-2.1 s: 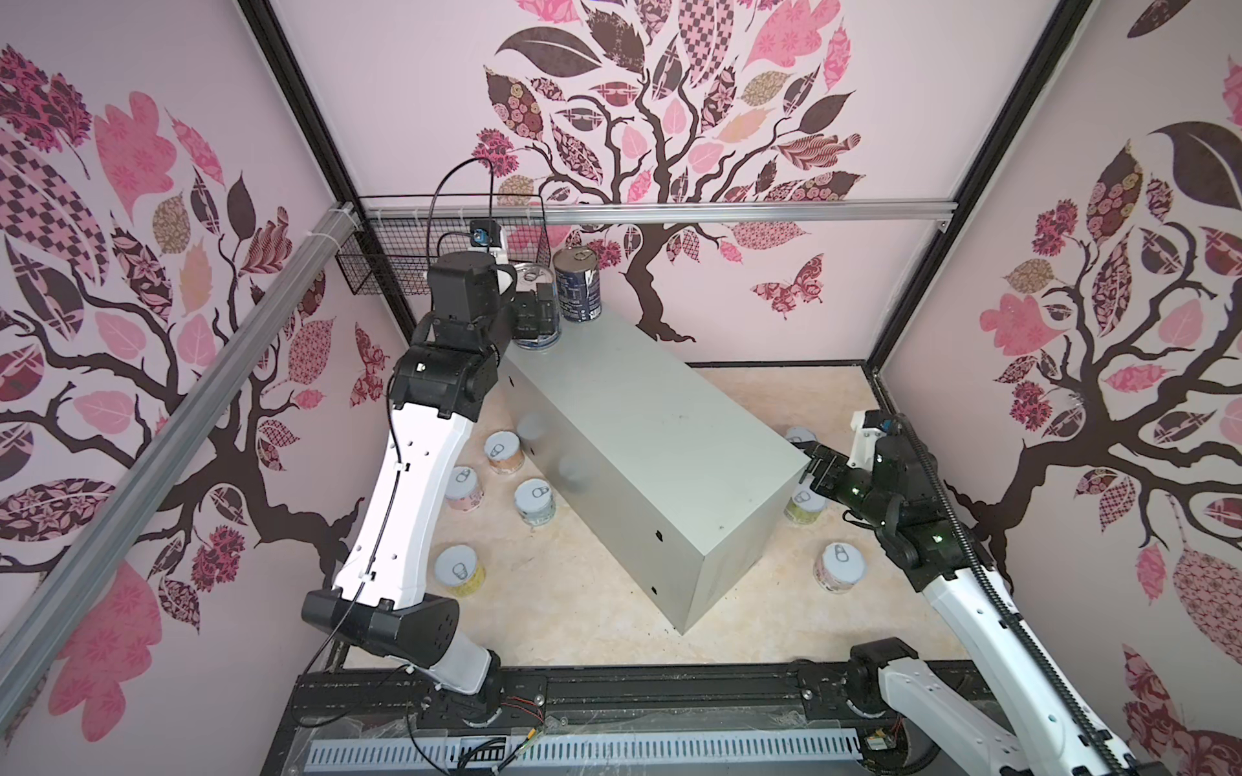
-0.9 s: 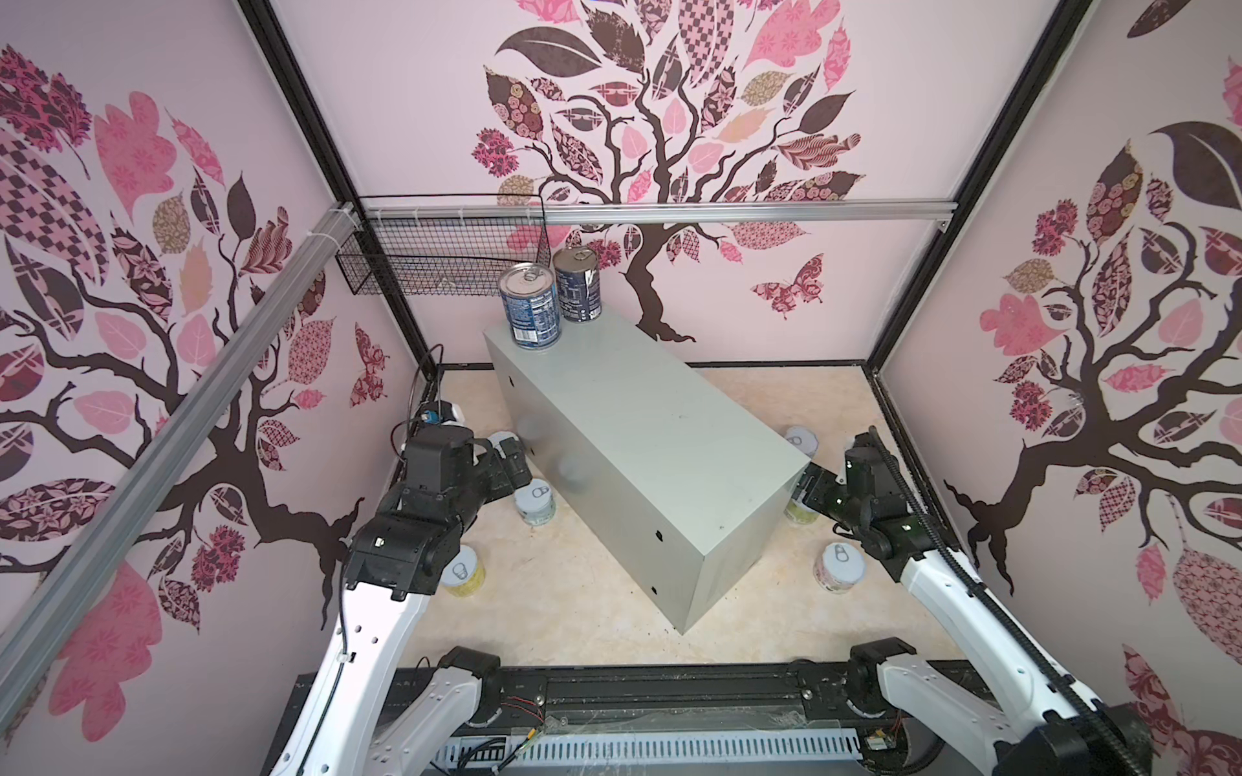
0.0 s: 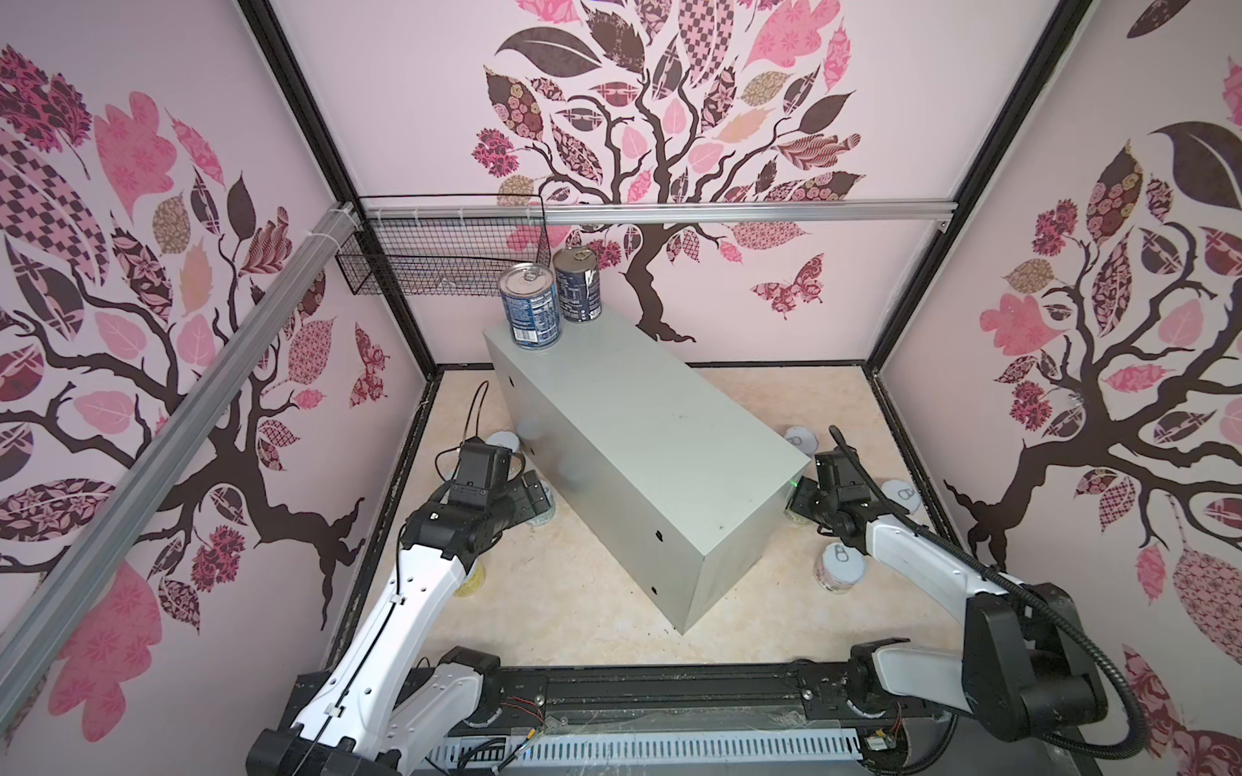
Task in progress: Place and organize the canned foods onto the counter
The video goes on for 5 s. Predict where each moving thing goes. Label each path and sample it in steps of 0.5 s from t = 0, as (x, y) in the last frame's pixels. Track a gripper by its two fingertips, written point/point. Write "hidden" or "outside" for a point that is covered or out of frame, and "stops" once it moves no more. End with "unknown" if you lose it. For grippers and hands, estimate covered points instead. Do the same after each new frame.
small green-label can: (805, 501) (805, 501) hidden hidden (821, 471) (833, 440) (845, 408) (823, 382) (739, 355) (681, 359) (660, 365)
robot's right gripper: (786, 488)/(831, 508) (785, 497)/(826, 514) (787, 495)/(823, 508) (788, 495)/(824, 509) (798, 464)/(835, 479) (814, 437)/(853, 452) (829, 403)/(870, 415) (798, 379)/(840, 386) (715, 360)/(758, 353) (660, 369)/(702, 354) (626, 384)/(666, 365)

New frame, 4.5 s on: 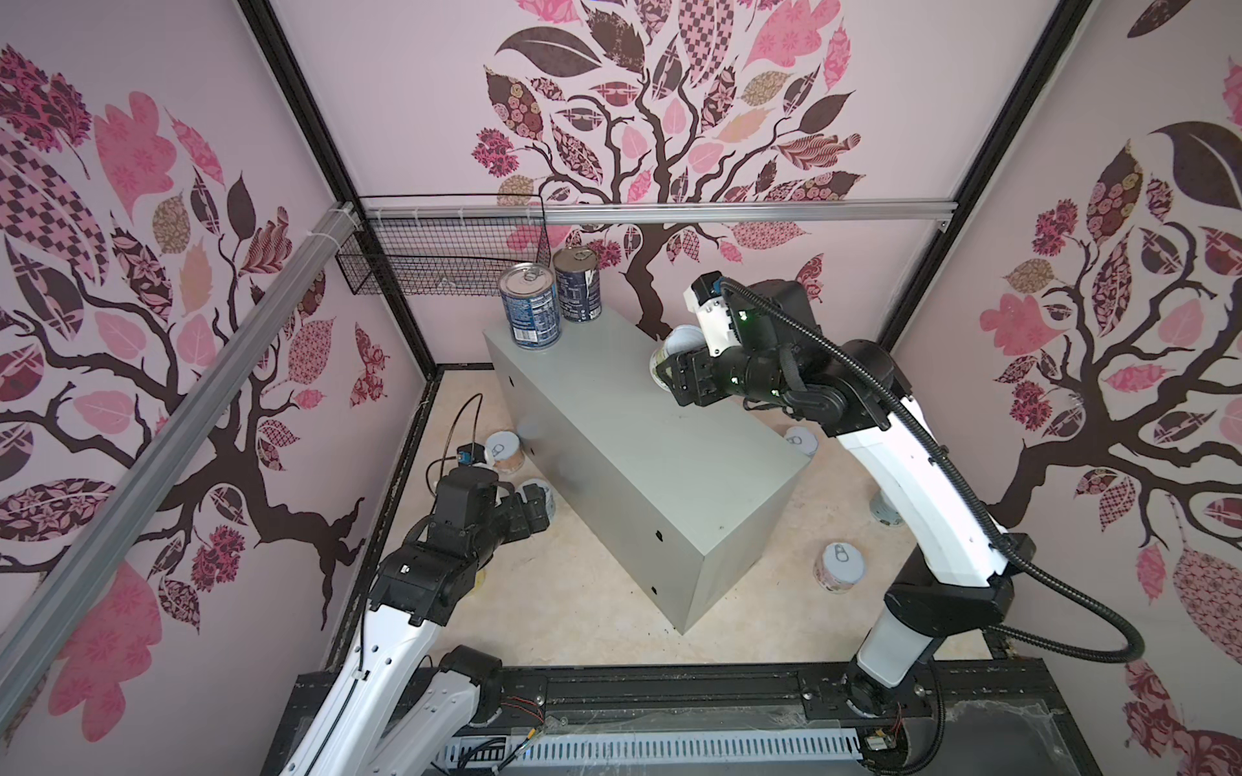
small green-label can: (681, 359) (660, 365) (642, 371) (639, 374) (639, 374) (639, 374) (628, 367) (617, 350) (609, 337) (601, 326) (600, 324)
robot's right gripper: (660, 369)/(702, 354) (626, 384)/(666, 365) (616, 383)/(660, 361) (606, 385)/(657, 358) (633, 401)/(683, 375) (632, 396)/(670, 379) (622, 391)/(654, 378) (611, 373)/(642, 363) (608, 355)/(638, 347) (595, 347)/(625, 339) (593, 345)/(623, 337)

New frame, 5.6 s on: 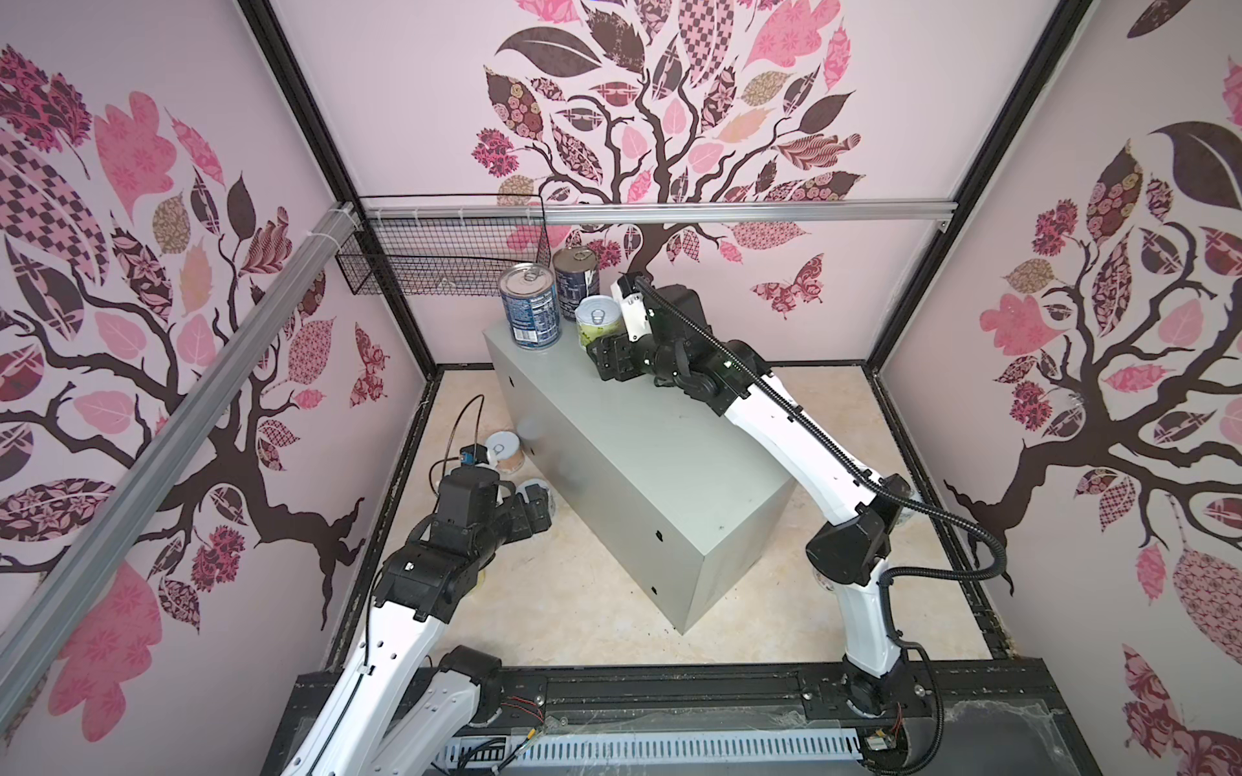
robot's right gripper: (590, 347)/(628, 335) (614, 349)/(656, 336) (683, 361)/(733, 349) (805, 389)/(845, 405) (789, 443)/(820, 465) (783, 447)/(814, 467) (779, 451)/(809, 471) stops

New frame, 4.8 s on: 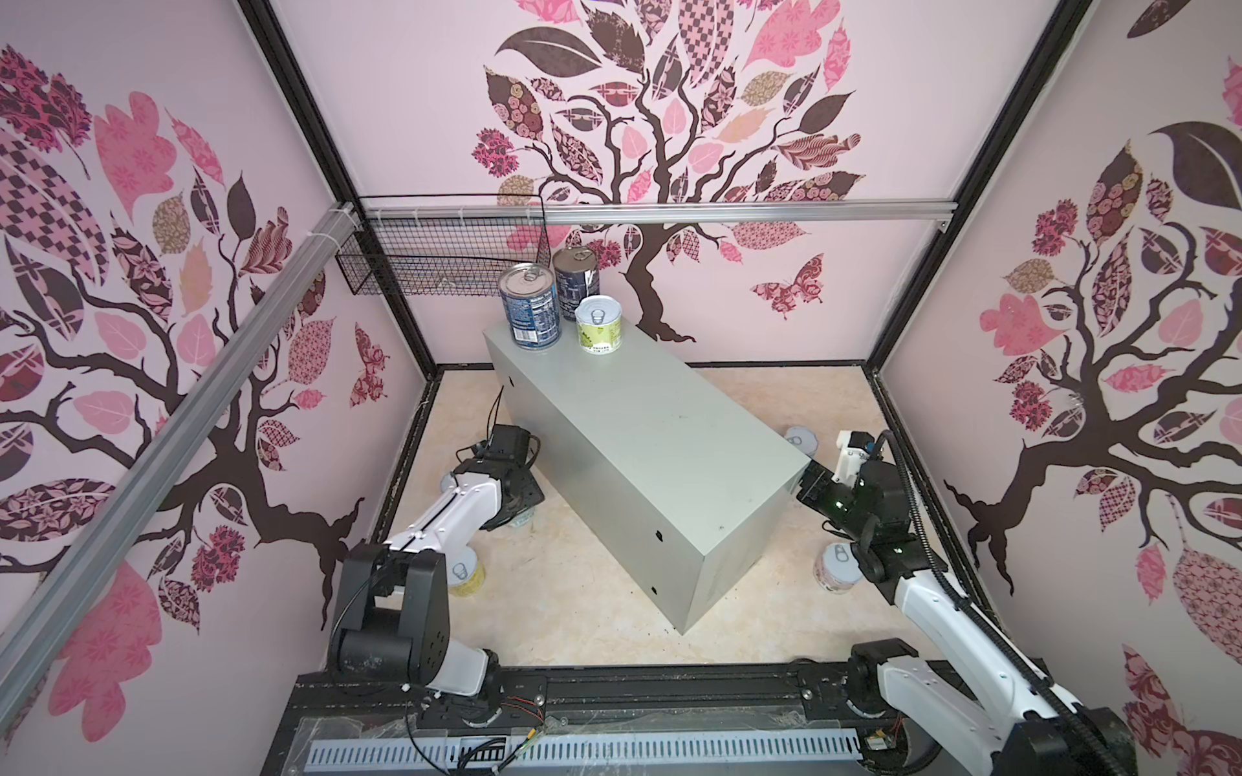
small light-blue can: (516, 504) hidden hidden hidden (523, 409) (547, 385) (564, 371) stops
robot's left gripper: (497, 512)/(528, 495) (488, 499)/(521, 481) (482, 490)/(520, 475) (479, 455)/(522, 446) (497, 406)/(543, 404) (527, 374)/(573, 377) (542, 364)/(586, 369) (541, 360)/(585, 365) (543, 348)/(594, 354) (540, 338)/(600, 344) (514, 343)/(562, 344)

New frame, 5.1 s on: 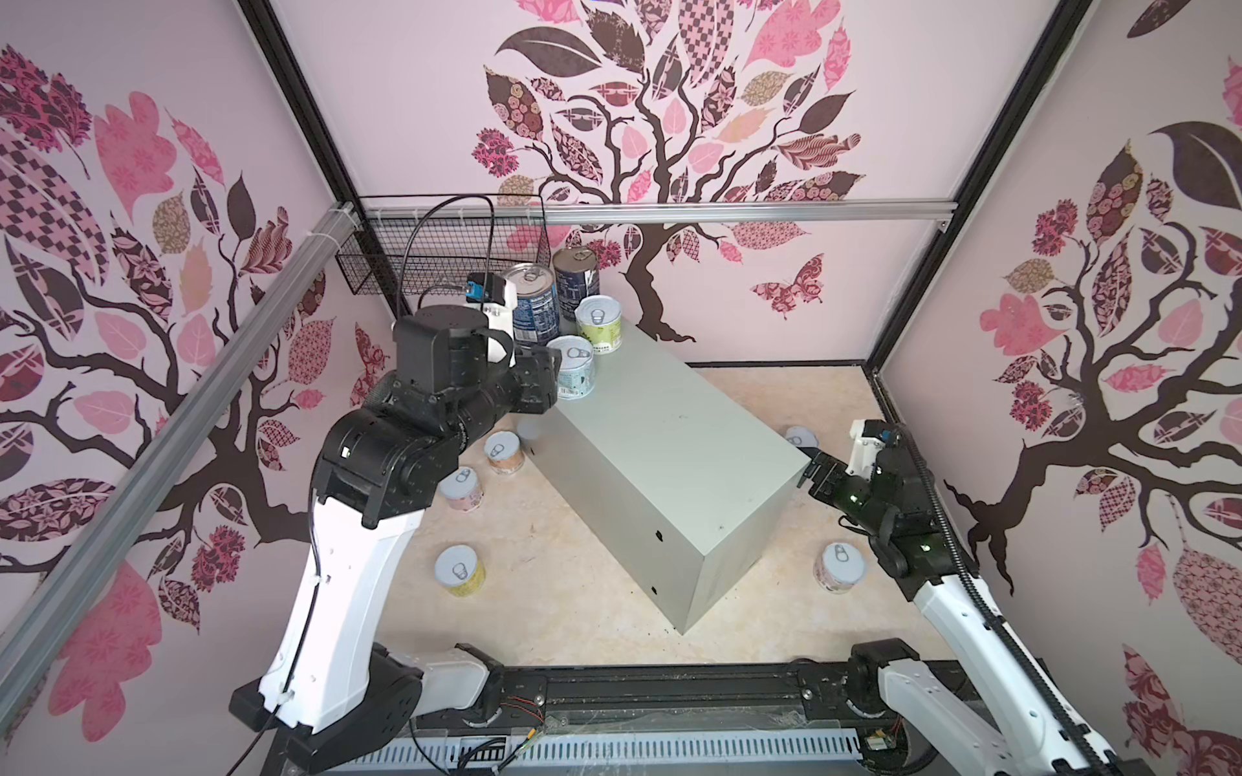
small light-blue can: (569, 369) (569, 369) (569, 363) (569, 353) (564, 345) stops
robot's left gripper: (519, 354)/(558, 355) (550, 404)/(575, 405) (572, 395)/(593, 393) (581, 386)/(602, 384) (564, 375)/(584, 371) (563, 372)/(582, 367) (535, 379)/(576, 370) (481, 421)/(538, 407) (466, 487)/(521, 465) (484, 530)/(533, 503) (492, 536)/(538, 508)
robot's right gripper: (786, 450)/(821, 467) (812, 421)/(851, 441) (823, 392)/(865, 412) (821, 375)/(862, 395) (818, 377)/(859, 395) (812, 378)/(853, 396) (792, 383)/(835, 399) (803, 384)/(847, 402) (820, 423)/(866, 446) (805, 438)/(849, 463) (793, 443)/(836, 466)

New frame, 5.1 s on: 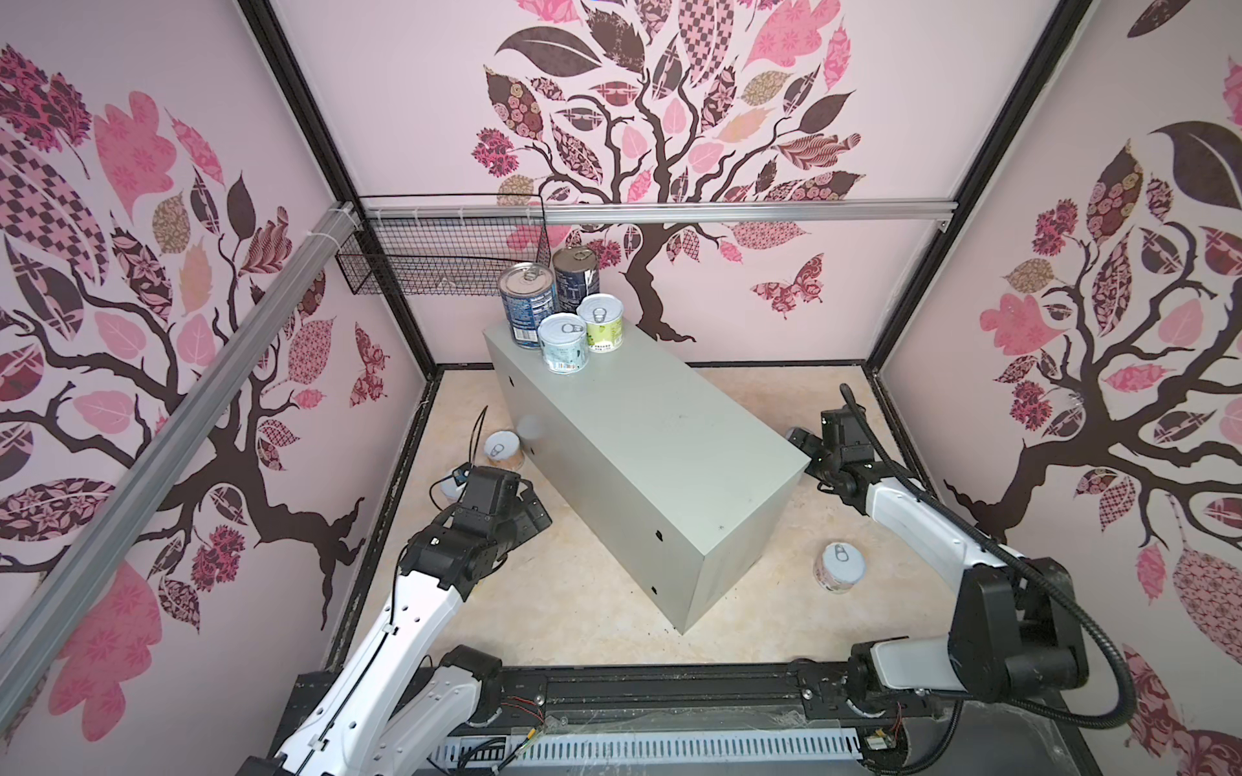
small pale-label can: (798, 446) hidden hidden hidden hidden hidden (807, 435) (807, 425) (819, 394) (838, 363) (805, 361)
robot's left gripper: (493, 536)/(539, 507) (490, 533)/(533, 502) (499, 532)/(541, 504) (506, 530)/(548, 503) (509, 528)/(551, 502) (511, 526)/(552, 501) (510, 520)/(552, 497) (505, 524)/(547, 501) (496, 515)/(540, 492) (491, 511)/(535, 487) (490, 506)/(535, 483)
robot's right gripper: (791, 443)/(834, 465) (782, 436)/(824, 455) (778, 431)/(819, 448) (779, 437)/(816, 451) (781, 439)/(812, 450) (782, 449)/(814, 460) (792, 423)/(826, 436) (794, 412)/(830, 425) (800, 380)/(838, 391) (819, 351)/(859, 361) (787, 352)/(827, 353)

